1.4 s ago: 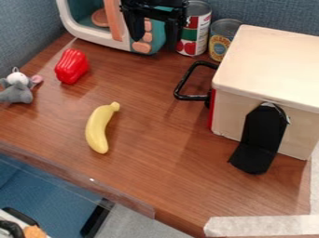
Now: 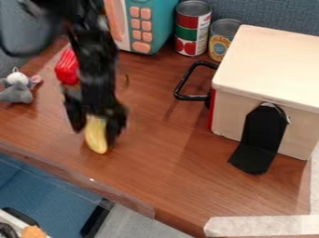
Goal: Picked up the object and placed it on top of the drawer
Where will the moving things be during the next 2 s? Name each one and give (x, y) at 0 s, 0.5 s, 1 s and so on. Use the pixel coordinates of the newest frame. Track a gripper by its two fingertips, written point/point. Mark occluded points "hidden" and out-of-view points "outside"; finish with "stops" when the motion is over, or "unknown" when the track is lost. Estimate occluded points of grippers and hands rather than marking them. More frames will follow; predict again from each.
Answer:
yellow toy banana: (98, 127) (106, 123) (130, 89) (221, 29) (255, 24)
black robot gripper: (78, 131)/(111, 145) (93, 127)/(117, 135) (113, 94)/(140, 102) (201, 39)/(234, 43) (233, 38)/(267, 42)

